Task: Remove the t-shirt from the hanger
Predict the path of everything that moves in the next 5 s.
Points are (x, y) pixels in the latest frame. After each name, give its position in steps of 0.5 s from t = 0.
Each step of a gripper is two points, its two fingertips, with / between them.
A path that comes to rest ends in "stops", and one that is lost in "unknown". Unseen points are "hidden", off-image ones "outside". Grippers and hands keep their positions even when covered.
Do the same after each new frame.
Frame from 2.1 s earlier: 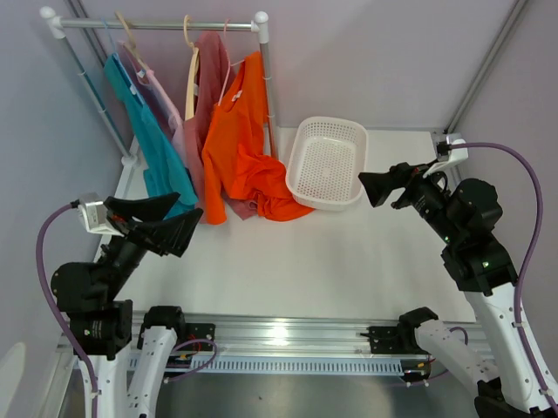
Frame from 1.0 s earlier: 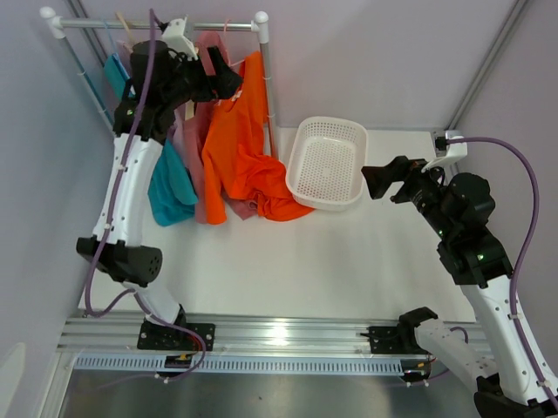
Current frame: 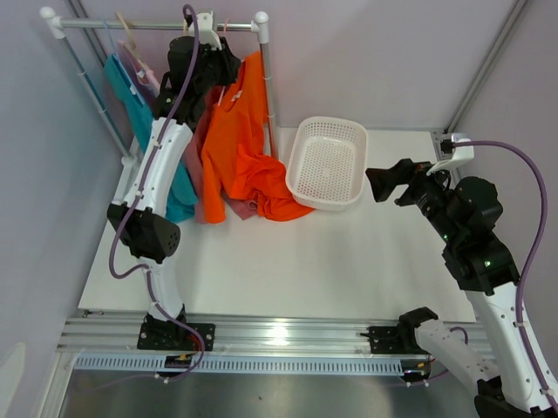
orange t-shirt: (247, 154) (248, 148) (245, 144) (251, 165) (250, 165) (255, 174) (263, 190) (268, 199) (273, 197) (271, 212) (281, 197)
pink wire hanger: (234, 85) (234, 80) (220, 74) (222, 108) (224, 111) (231, 111) (238, 109) (220, 147) (180, 224) (172, 240) (180, 232)
white perforated basket: (327, 163) (327, 163) (327, 163) (327, 163) (327, 163) (327, 163) (327, 163) (327, 163) (327, 163) (329, 190) (329, 216)
robot's left gripper: (234, 62)/(239, 62) (242, 55)/(242, 55) (206, 51)/(206, 51) (206, 87)/(206, 87) (212, 92)/(212, 92) (219, 95)/(219, 95) (225, 74)/(225, 74) (228, 107)/(228, 107) (197, 195)/(197, 195) (168, 197)/(168, 197) (180, 194)/(180, 194)
robot's right gripper: (369, 169)/(401, 165) (367, 168)/(400, 165) (356, 172)/(386, 167) (293, 212)/(311, 190) (253, 237)/(271, 210) (251, 221)/(251, 221) (265, 256)/(265, 256) (267, 247)/(267, 247) (270, 179)/(270, 179) (230, 171)/(230, 171) (290, 89)/(290, 89)

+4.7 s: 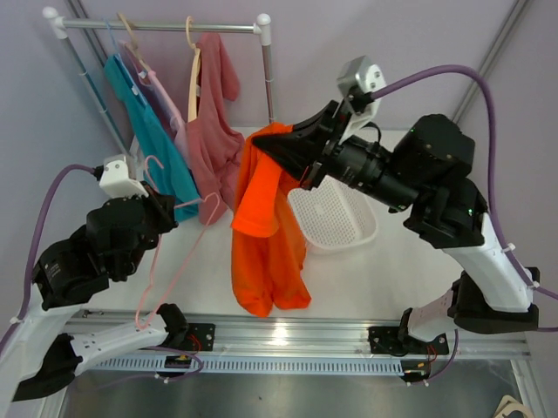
orange t-shirt: (269, 222) (292, 175) (296, 186) (295, 209) (295, 212) (295, 212) (295, 212) (295, 212) (295, 212) (297, 211) (301, 208)
pink wire hanger: (173, 237) (186, 227) (192, 223) (194, 219) (208, 162) (228, 79) (229, 83) (236, 82) (238, 85) (236, 90) (237, 91)
white perforated basket: (330, 207) (328, 225) (328, 222) (328, 216) stops
robot's left gripper: (173, 196)/(173, 196) (186, 189)/(186, 189) (196, 186)/(196, 186) (197, 185)/(197, 185) (209, 128)/(209, 128) (237, 37)/(237, 37) (231, 40)/(231, 40) (223, 55)/(249, 57) (154, 58)/(195, 49) (149, 122)/(185, 110) (152, 130)/(188, 119)
robot's right gripper: (255, 135)/(255, 135) (310, 54)/(310, 54) (311, 122)/(311, 122) (327, 159)/(348, 161) (286, 186)/(318, 177) (290, 201)/(322, 190) (297, 195)/(329, 184) (290, 202)/(321, 191) (267, 241)/(294, 223) (261, 268)/(282, 247) (272, 253)/(272, 253)

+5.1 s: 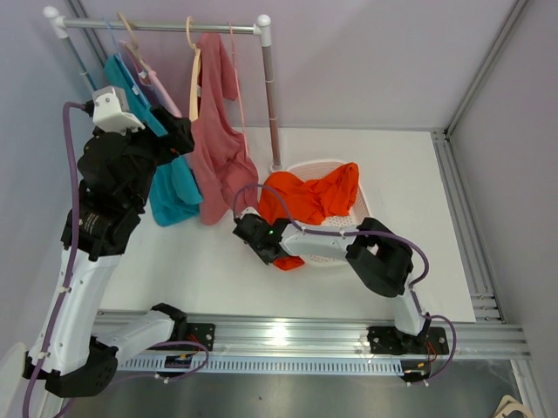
orange t-shirt: (302, 207) (310, 193) (309, 199) (311, 204) stops
dusty red t-shirt: (218, 142) (218, 142) (218, 142) (218, 142) (218, 142) (219, 143) (219, 145) (215, 146) (220, 168) (230, 191) (236, 202)
cream hanger: (196, 84) (196, 84) (196, 84) (196, 84) (196, 84) (195, 84) (191, 87) (185, 95) (191, 124) (201, 146) (209, 152)
robot's left gripper: (151, 131)/(187, 120) (153, 132)/(188, 120) (154, 130)/(190, 118) (160, 49)/(198, 38) (174, 53)/(202, 46) (183, 59)/(205, 55) (193, 50)/(194, 50) (181, 47)/(183, 47) (178, 90)/(180, 89) (194, 121)/(196, 120) (199, 124)/(200, 124)
robot's right gripper: (272, 253)/(273, 253) (308, 169)/(308, 169) (309, 192)/(337, 186) (303, 182)/(335, 175) (322, 172)/(355, 168) (323, 173)/(357, 168) (322, 175)/(355, 170) (320, 183)/(352, 177) (294, 205)/(324, 191) (258, 249)/(278, 222) (248, 243)/(248, 243)

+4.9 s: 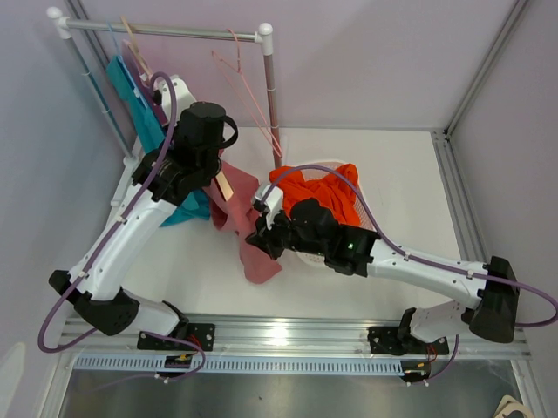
dusty red t-shirt: (235, 202) (242, 205) (247, 211) (253, 195) (338, 189) (364, 148) (328, 165) (323, 186) (321, 200) stops
cream hanger: (207, 152) (227, 148) (203, 206) (189, 210) (187, 185) (192, 151) (197, 108) (204, 95) (212, 89) stops
robot's left gripper: (198, 128)/(200, 127) (216, 112)/(218, 112) (202, 173)/(203, 172) (170, 193)/(172, 193) (183, 152)/(185, 151) (186, 115)/(187, 115) (193, 75)/(195, 75) (203, 55)/(204, 55) (216, 58)/(218, 58) (201, 61)/(231, 59) (112, 45)/(149, 32)
robot's right gripper: (247, 239)/(247, 239) (269, 269)/(269, 269) (251, 215)/(251, 215) (250, 208)/(250, 208) (374, 2)/(374, 2) (347, 5)/(347, 5) (340, 108)/(340, 108) (331, 222)/(331, 222) (324, 196)/(356, 195) (322, 178)/(355, 178) (305, 184)/(337, 182)

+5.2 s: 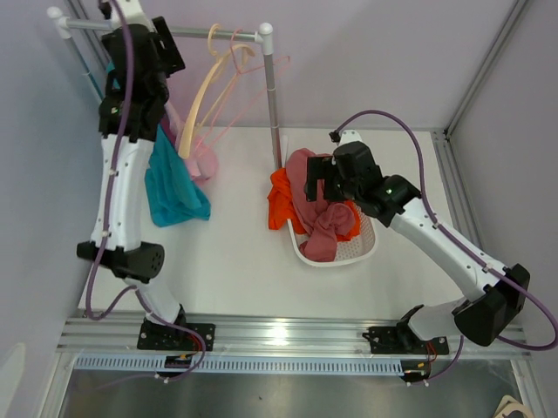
cream hanger: (212, 90) (215, 90) (214, 88) (215, 87) (218, 88) (223, 92) (228, 94) (232, 93) (231, 90) stops
light pink t-shirt: (174, 126) (174, 126) (174, 126) (174, 126) (176, 126) (179, 132) (185, 153) (195, 185) (205, 209) (208, 209) (218, 207)
beige hanger: hidden hidden hidden hidden hidden (155, 80) (157, 105) (162, 148) (173, 170) (179, 165) (195, 151)
robot's left gripper: (137, 57)/(166, 47) (137, 66)/(157, 58) (136, 60)/(155, 52) (134, 56)/(148, 49) (141, 45)/(141, 45) (150, 44)/(150, 44) (165, 73)/(165, 73) (160, 112)/(160, 112) (168, 136)/(168, 136) (170, 133)/(170, 133) (196, 115)/(196, 115)
robot's right gripper: (306, 188)/(337, 186) (304, 188)/(336, 185) (300, 185)/(332, 181) (294, 185)/(325, 181) (294, 186)/(325, 182) (297, 193)/(327, 188) (297, 194)/(328, 187) (261, 233)/(280, 208) (203, 266)/(216, 235) (182, 241)/(184, 238) (210, 220)/(213, 217)

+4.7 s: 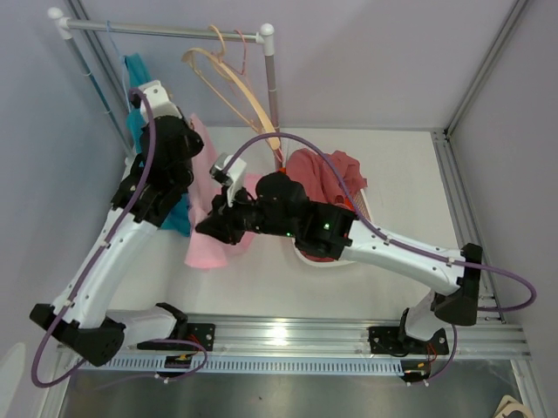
light pink t-shirt: (215, 202) (219, 210) (211, 191) (205, 181) (204, 183) (209, 186) (216, 217) (216, 232) (216, 237) (220, 248) (242, 253)
beige hanger: (187, 157) (200, 147) (181, 139) (166, 139) (169, 143) (174, 142) (181, 130) (163, 206) (145, 267) (144, 265) (156, 221)
robot's left gripper: (180, 123)/(180, 123) (198, 119)/(198, 119) (169, 102)/(169, 102) (142, 97)/(142, 97) (149, 101)/(149, 101) (149, 105)/(149, 105) (172, 89)/(172, 89) (155, 153)/(155, 153) (130, 223)/(130, 223) (134, 222)/(134, 222) (148, 174)/(148, 174)
robot's right gripper: (196, 229)/(199, 226) (207, 223)/(210, 221) (199, 288)/(211, 271) (205, 282)/(229, 257) (202, 270)/(227, 242) (206, 248)/(206, 248) (253, 286)/(253, 286) (230, 214)/(230, 214) (211, 240)/(233, 226) (212, 249)/(232, 234) (261, 293)/(262, 293)

